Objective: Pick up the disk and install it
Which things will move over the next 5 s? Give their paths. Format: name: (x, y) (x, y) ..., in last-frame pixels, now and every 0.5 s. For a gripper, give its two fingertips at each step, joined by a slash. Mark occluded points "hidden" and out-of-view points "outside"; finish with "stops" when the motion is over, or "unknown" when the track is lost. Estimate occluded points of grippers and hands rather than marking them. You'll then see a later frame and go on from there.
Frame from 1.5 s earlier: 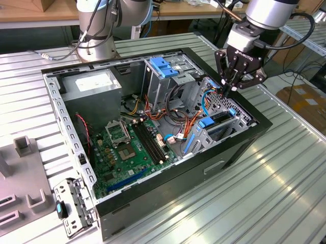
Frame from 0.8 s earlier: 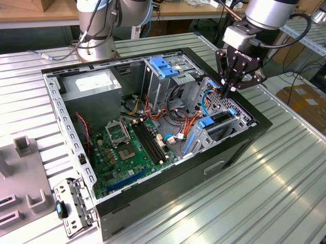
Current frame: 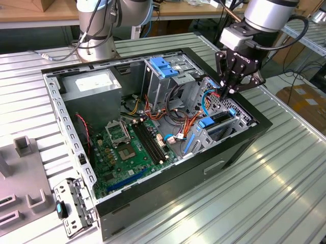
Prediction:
gripper: (224, 93)/(226, 95) (226, 97)/(228, 99) (226, 97)/(228, 99) (226, 97)/(228, 99) (227, 99)/(229, 101) (226, 101)/(228, 103) stops

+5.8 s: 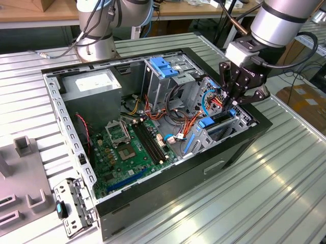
gripper: (227, 105)/(229, 107) (226, 106)/(228, 108) (224, 107)/(226, 109) (224, 107)/(226, 108) (224, 107)/(226, 108) (224, 107)/(226, 109) (225, 108)/(227, 110) (225, 108)/(227, 110) (225, 108)/(227, 110) (224, 110)/(226, 112) (223, 111)/(225, 113)

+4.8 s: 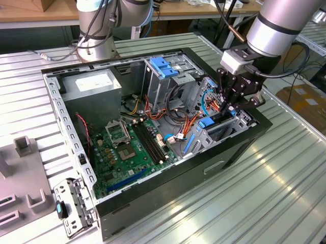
gripper: (223, 111)/(225, 113) (223, 111)/(225, 113) (224, 107)/(228, 111) (225, 106)/(228, 110) (226, 108)/(227, 108) (226, 108)/(227, 108) (226, 108)/(226, 108) (225, 108)/(226, 109) (223, 110)/(223, 110) (224, 107)/(224, 107) (226, 100)/(227, 100)

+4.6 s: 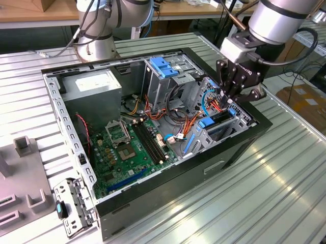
gripper: (224, 105)/(225, 105) (227, 99)/(227, 100) (229, 94)/(229, 94) (228, 91)/(228, 92) (222, 87)/(223, 87) (219, 84)/(219, 84) (221, 86)/(221, 86) (218, 86)/(222, 89) (216, 88)/(220, 91) (216, 89)/(220, 92) (220, 93)/(220, 93)

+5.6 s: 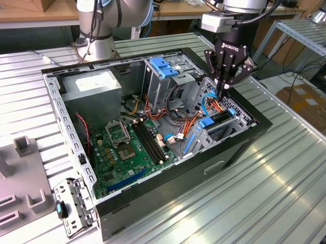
gripper: (222, 95)/(223, 95) (223, 96)/(225, 97) (222, 97)/(226, 98) (222, 97)/(227, 99) (224, 98)/(226, 99) (224, 101)/(226, 101) (222, 103)/(224, 104) (220, 106)/(222, 107) stops

